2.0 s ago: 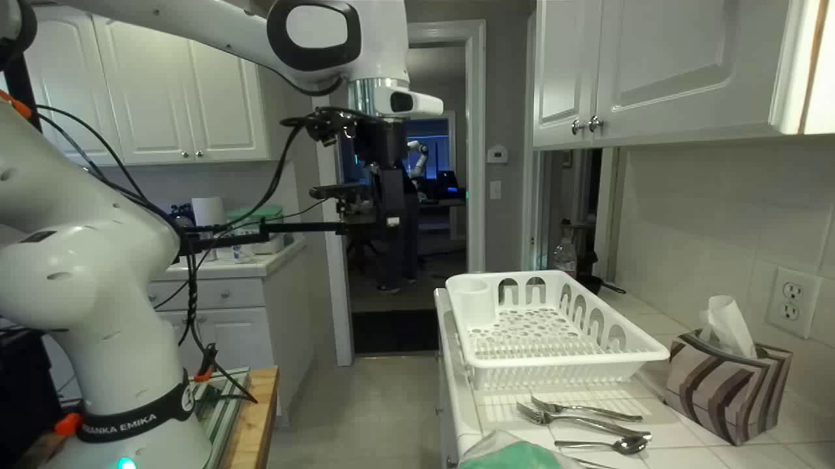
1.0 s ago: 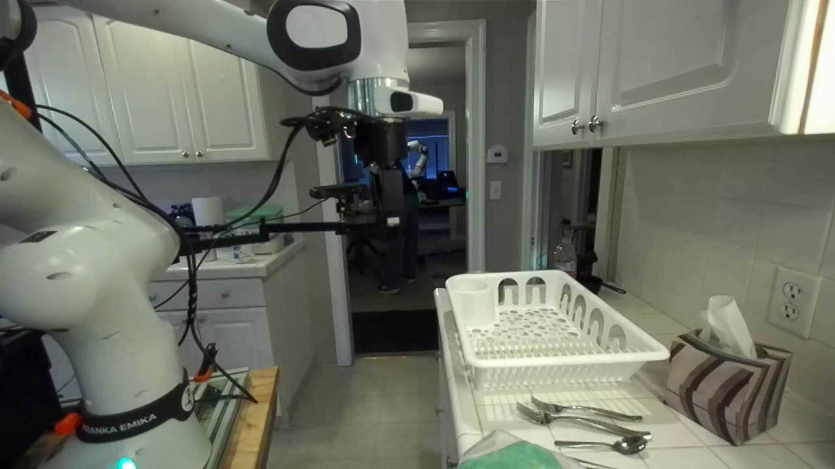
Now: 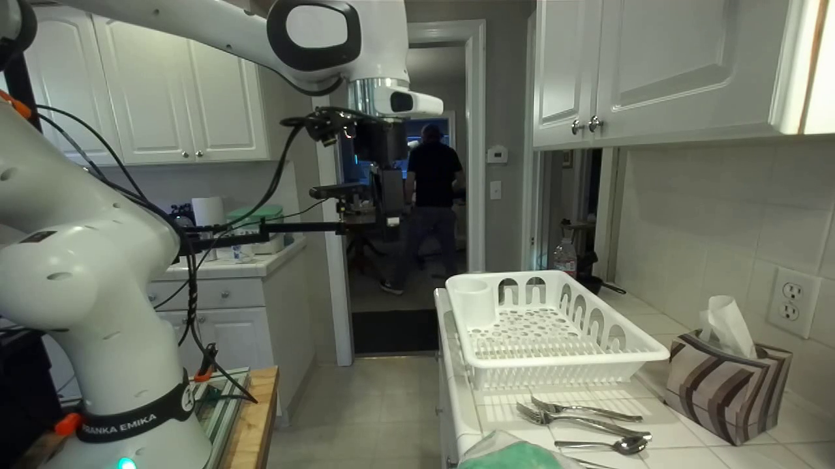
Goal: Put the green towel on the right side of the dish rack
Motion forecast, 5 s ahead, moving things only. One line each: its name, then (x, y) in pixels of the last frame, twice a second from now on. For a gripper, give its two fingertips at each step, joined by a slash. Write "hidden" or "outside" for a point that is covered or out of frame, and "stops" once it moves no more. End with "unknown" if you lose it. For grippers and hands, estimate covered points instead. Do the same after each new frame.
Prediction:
gripper: (394, 241)/(385, 230) (415, 251)/(407, 238) (453, 279)/(439, 263) (448, 332)/(435, 306) (441, 356)/(430, 325) (441, 356)/(430, 325) (441, 356)/(430, 325) (439, 365)/(431, 333) (445, 390)/(436, 355) (444, 421)/(435, 382) (459, 442)/(449, 399)

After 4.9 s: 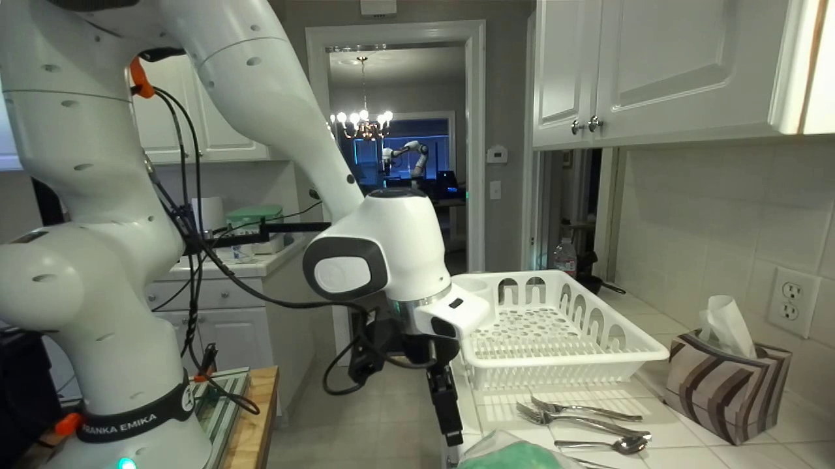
green towel: (515, 460) (515, 460) (515, 460) (516, 460) (517, 460) (523, 435) (528, 411) (536, 382) (544, 354) (543, 345) (545, 346)
gripper: (455, 441)/(446, 398) (483, 442)/(469, 399) outside/(471, 425) outside/(475, 454) outside/(485, 465) (488, 459)/(486, 453) (496, 404)/(495, 399) (516, 362)/(515, 357) (522, 332)/(523, 327) (516, 316)/(519, 312) (523, 322)/(527, 319)

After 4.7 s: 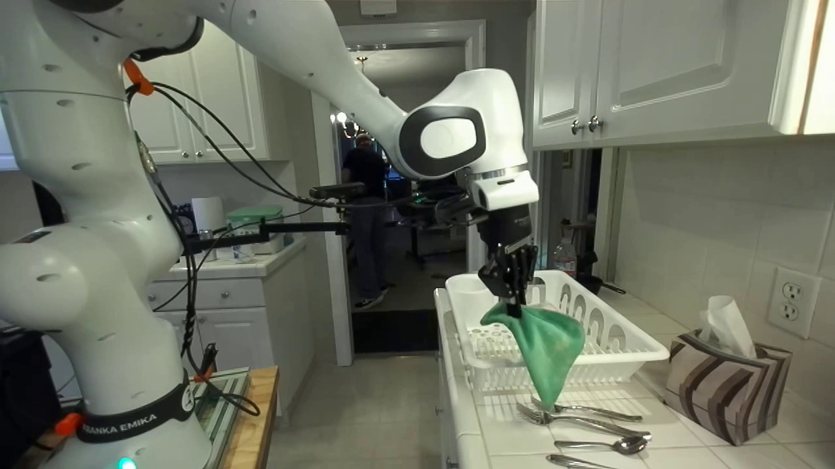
green towel: (541, 344) (546, 348) (551, 352) (552, 355) (549, 362) (545, 379) stops
gripper: (518, 316)/(521, 313) (527, 321)/(531, 318) (535, 321)/(539, 318) (534, 323)/(539, 320) (532, 324)/(538, 322) (528, 327)/(542, 323) (524, 321)/(559, 308) (508, 316)/(536, 296) (494, 321)/(504, 298) (485, 322)/(473, 299) (483, 315)/(466, 294)

